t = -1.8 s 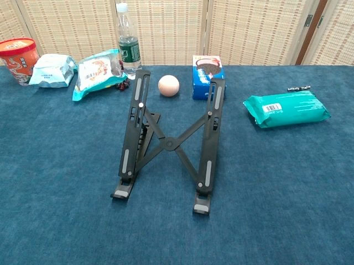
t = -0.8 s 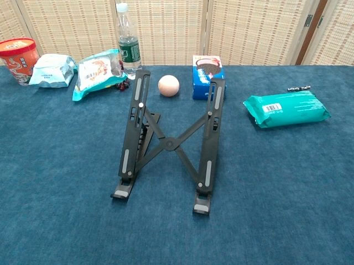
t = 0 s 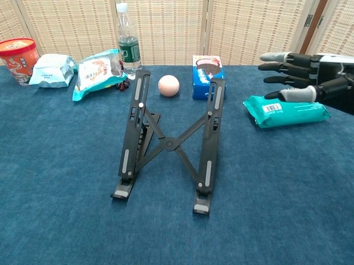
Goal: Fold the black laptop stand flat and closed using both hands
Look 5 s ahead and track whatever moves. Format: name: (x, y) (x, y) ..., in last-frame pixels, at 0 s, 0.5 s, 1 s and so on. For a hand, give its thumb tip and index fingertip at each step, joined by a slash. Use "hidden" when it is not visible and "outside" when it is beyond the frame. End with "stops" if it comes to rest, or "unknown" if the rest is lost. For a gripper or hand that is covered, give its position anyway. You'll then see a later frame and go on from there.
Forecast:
black laptop stand: (169, 142) (169, 142) (161, 146) (151, 152) (145, 158) (142, 163) (142, 163) stops
right robot hand: (265, 97)/(260, 57) (236, 98)/(224, 66) (225, 103)/(202, 66) (235, 133)/(191, 69) (243, 169)/(182, 80) (236, 183)/(177, 91) (215, 188)/(170, 106) (202, 213)/(163, 135) (207, 208)/(173, 137) (206, 203)/(173, 139) (209, 202)/(171, 145)

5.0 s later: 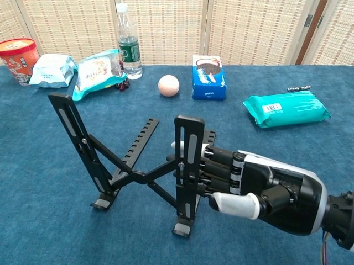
left robot hand: outside outside (5, 100)/(21, 89) (35, 110)/(67, 96) (60, 123)/(99, 106) (72, 131)/(111, 117) (73, 138)/(115, 126) (65, 135)/(111, 121) (52, 110)/(92, 92) (28, 80)/(58, 61) (5, 71)/(38, 52)
right robot hand: (209, 202)/(171, 145) (253, 175)/(209, 114) (299, 143)/(249, 77) (336, 116)/(278, 46) (351, 115)/(291, 43) (353, 120)/(298, 46) (353, 122)/(300, 48) (351, 121)/(299, 50) (315, 147)/(268, 72) (237, 185)/(203, 104) (184, 173)/(168, 100)

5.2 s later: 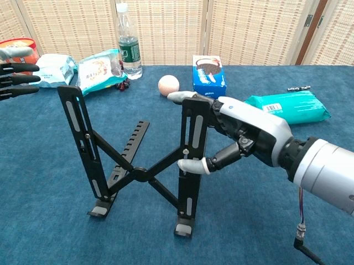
black laptop stand: (142, 165) (156, 167) (156, 168) (156, 168) (156, 168) (156, 168) (148, 166) (145, 165) stops
left robot hand: (0, 71)/(33, 51) (1, 73)/(34, 56) (24, 112)/(57, 79) (43, 126)/(72, 88) (39, 125)/(60, 86) (31, 124)/(58, 83) (33, 121)/(58, 83) (54, 127)/(82, 87) (81, 137)/(110, 95) (87, 139)/(114, 97) (88, 139)/(111, 96)
right robot hand: (178, 163)/(167, 97) (226, 110)/(234, 53) (270, 118)/(254, 39) (254, 151)/(220, 84) (228, 154)/(196, 98) (206, 150)/(177, 98) (193, 141)/(167, 87) (195, 145)/(161, 86) (196, 162)/(153, 104) (191, 175)/(148, 121) (188, 175)/(147, 117)

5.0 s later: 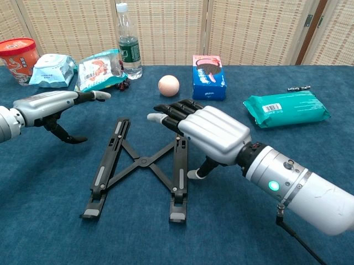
left robot hand: (88, 139)/(111, 96) (88, 146)/(110, 103) (98, 150)/(119, 108) (105, 152)/(126, 109) (102, 152)/(123, 108) (104, 153)/(125, 110) (108, 153)/(128, 110) (111, 152)/(132, 109) (110, 150)/(129, 106) (79, 129)/(95, 82) (43, 120)/(57, 71)
right robot hand: (188, 175)/(147, 117) (187, 175)/(148, 116) (183, 174)/(143, 115) (180, 172)/(142, 115) (188, 175)/(149, 118) (179, 175)/(139, 118) (171, 174)/(130, 117) (166, 171)/(125, 114) (165, 168)/(125, 110) (175, 162)/(120, 109) (172, 162)/(106, 132)

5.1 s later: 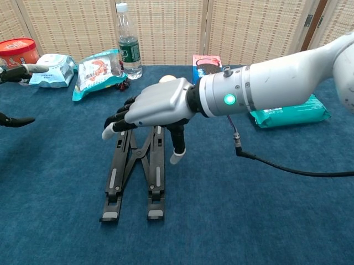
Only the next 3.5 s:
left robot hand: (35, 119)/(49, 69) (25, 119)/(37, 70) (21, 119)/(34, 70) (21, 119)/(33, 70) (24, 121)/(35, 72) (27, 121)/(39, 71) (4, 116)/(14, 61) outside
right robot hand: (171, 162)/(103, 137) (173, 174)/(106, 160) (166, 177)/(100, 165) (162, 178)/(97, 165) (147, 176)/(88, 161) (157, 169)/(94, 148) (217, 123)/(174, 72) outside

